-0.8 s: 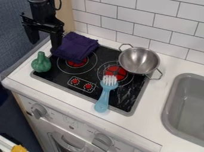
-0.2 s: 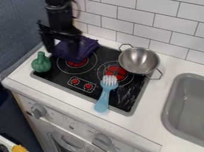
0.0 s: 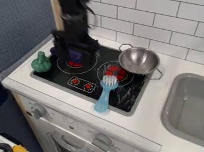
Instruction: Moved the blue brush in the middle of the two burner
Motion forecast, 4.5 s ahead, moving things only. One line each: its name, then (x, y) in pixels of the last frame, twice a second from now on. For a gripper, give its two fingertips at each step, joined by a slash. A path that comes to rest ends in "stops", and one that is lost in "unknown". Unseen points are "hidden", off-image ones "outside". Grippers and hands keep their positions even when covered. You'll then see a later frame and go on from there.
blue brush: (106, 93) (106, 93) (107, 93) (106, 94) (101, 66) (101, 51) (101, 48) (100, 53) (100, 55) (100, 55)
black robot gripper: (64, 64)/(88, 70) (87, 94)/(110, 102) (94, 97)/(112, 104) (98, 100)/(111, 106) (92, 70)/(106, 74) (93, 57)/(105, 60) (93, 54)/(104, 57) (92, 57)/(107, 60) (88, 49)/(107, 54) (85, 41)/(105, 47)

